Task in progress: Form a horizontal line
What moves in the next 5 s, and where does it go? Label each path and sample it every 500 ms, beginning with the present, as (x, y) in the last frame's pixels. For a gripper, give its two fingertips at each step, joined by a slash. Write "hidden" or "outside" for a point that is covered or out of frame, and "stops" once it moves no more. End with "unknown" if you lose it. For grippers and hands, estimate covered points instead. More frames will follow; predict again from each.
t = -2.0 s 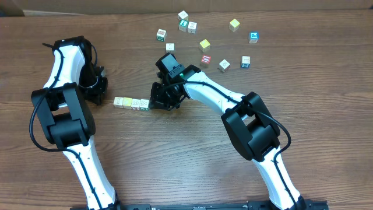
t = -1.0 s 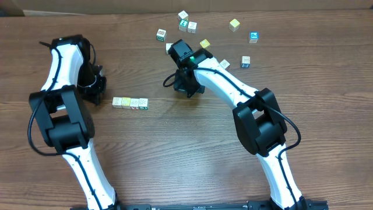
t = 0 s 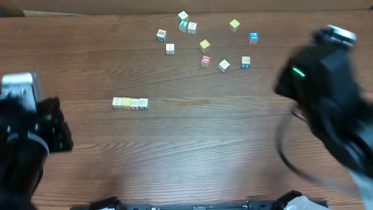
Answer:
robot's left gripper: (56, 99)/(56, 99) (39, 120)/(89, 118) (39, 121)/(89, 118) (39, 121)/(89, 118) (39, 121)/(89, 118) (39, 121)/(89, 118) (39, 121)/(89, 118) (39, 121)/(89, 118) (39, 121)/(89, 118) (50, 125)/(100, 127) (83, 132)/(119, 132)
robot's right gripper: (292, 64)/(299, 66) (323, 91)/(368, 107) (321, 100)/(368, 115) (352, 86)/outside (348, 92)/outside (310, 108)/(342, 107) (291, 108)/(319, 111) (281, 113)/(307, 119) stops

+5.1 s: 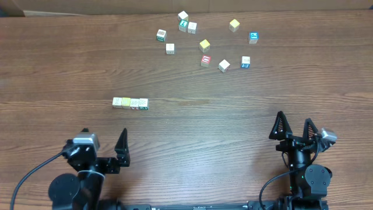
robot's left gripper: (87, 130)/(122, 130) (98, 130)/(130, 131) (102, 125)/(132, 126) (98, 123)/(129, 122) stops

